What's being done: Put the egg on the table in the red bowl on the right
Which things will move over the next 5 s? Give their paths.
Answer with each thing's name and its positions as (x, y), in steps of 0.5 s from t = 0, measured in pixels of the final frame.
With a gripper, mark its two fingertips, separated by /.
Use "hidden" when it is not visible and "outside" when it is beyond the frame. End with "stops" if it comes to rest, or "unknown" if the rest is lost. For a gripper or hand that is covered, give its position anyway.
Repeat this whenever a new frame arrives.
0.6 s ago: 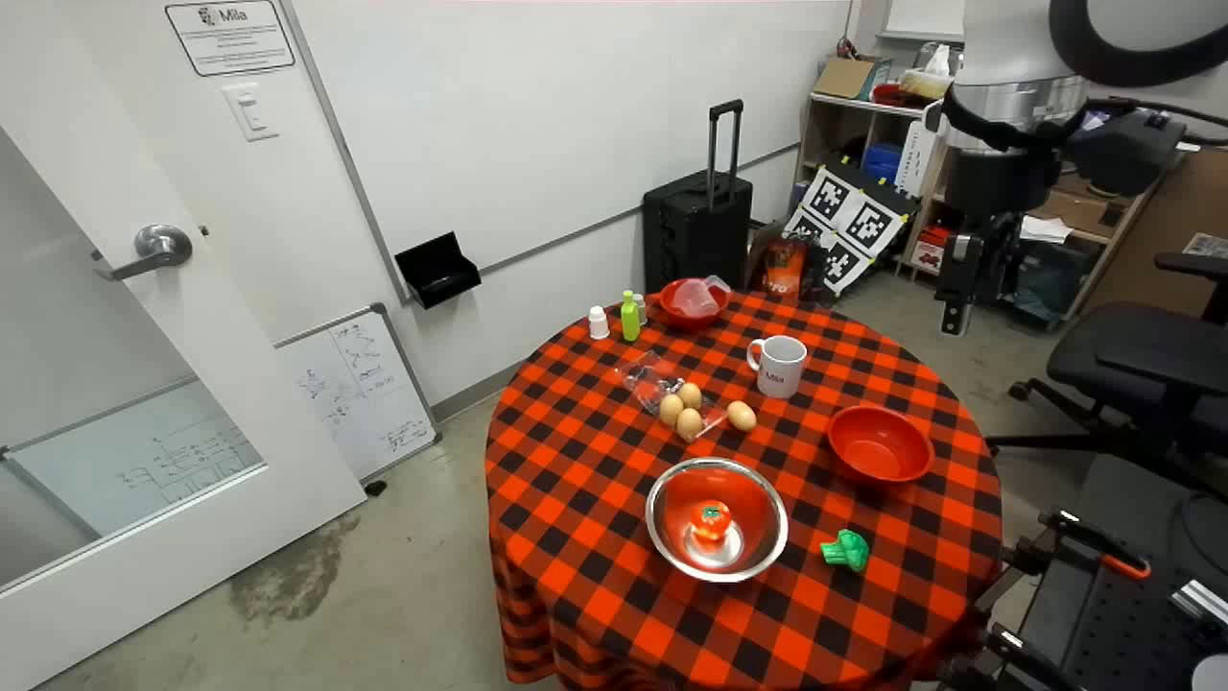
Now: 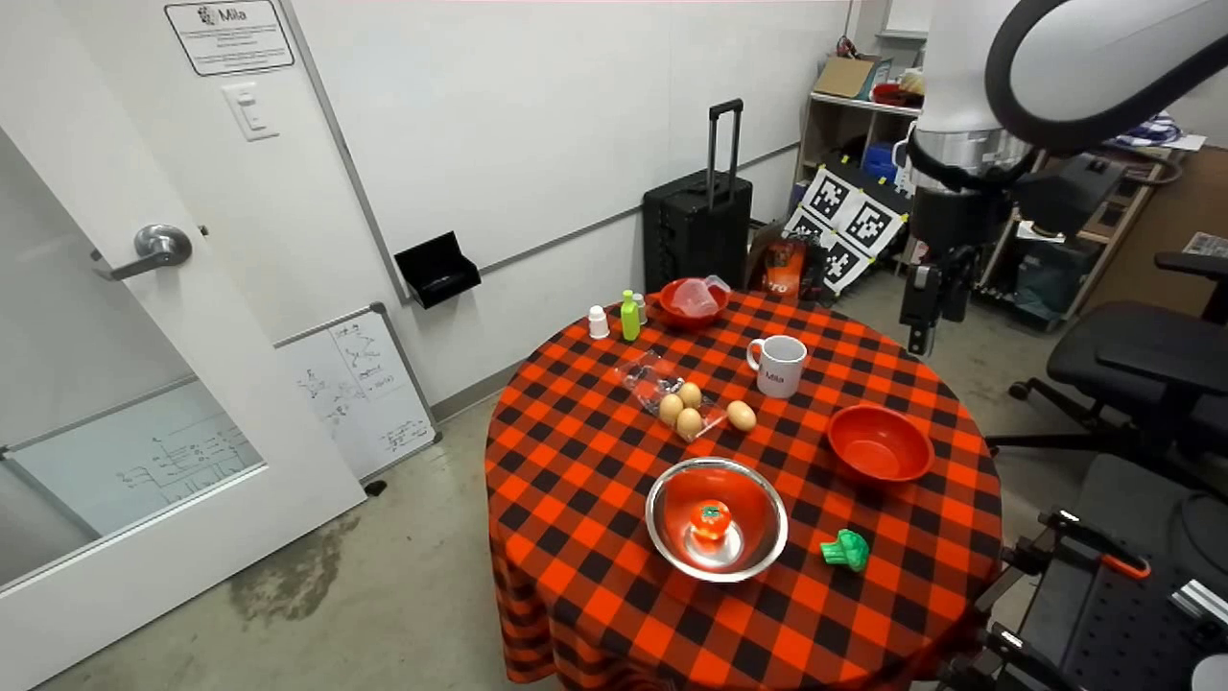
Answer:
gripper: (950, 318)/(917, 352) (899, 366)/(865, 396) (858, 403)/(824, 432) (824, 421)/(791, 449) (793, 422)/(763, 450) (775, 413)/(745, 441) (769, 407)/(740, 434) (765, 403)/(735, 430) (758, 410)/(738, 428) stops

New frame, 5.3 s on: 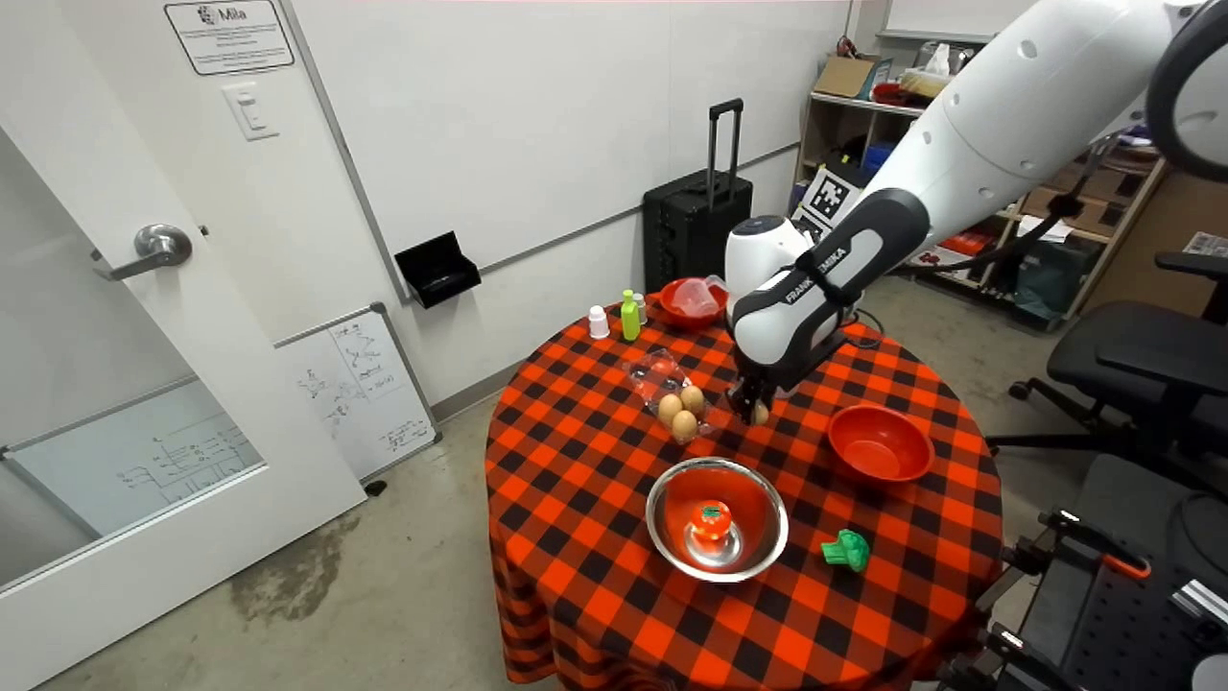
brown egg: (754, 411) (819, 414) (884, 429) (899, 436) (883, 438) (874, 441) (865, 443) (857, 445) stops
gripper: (765, 409)/(749, 423) (827, 410)/(807, 424) (901, 431)/(876, 441) (912, 437)/(886, 444) (898, 439)/(873, 446) (886, 442)/(862, 448) (881, 446)/(857, 453) (892, 439)/(846, 451) (901, 417)/(854, 429) (892, 396)/(844, 409) (888, 394)/(843, 409)

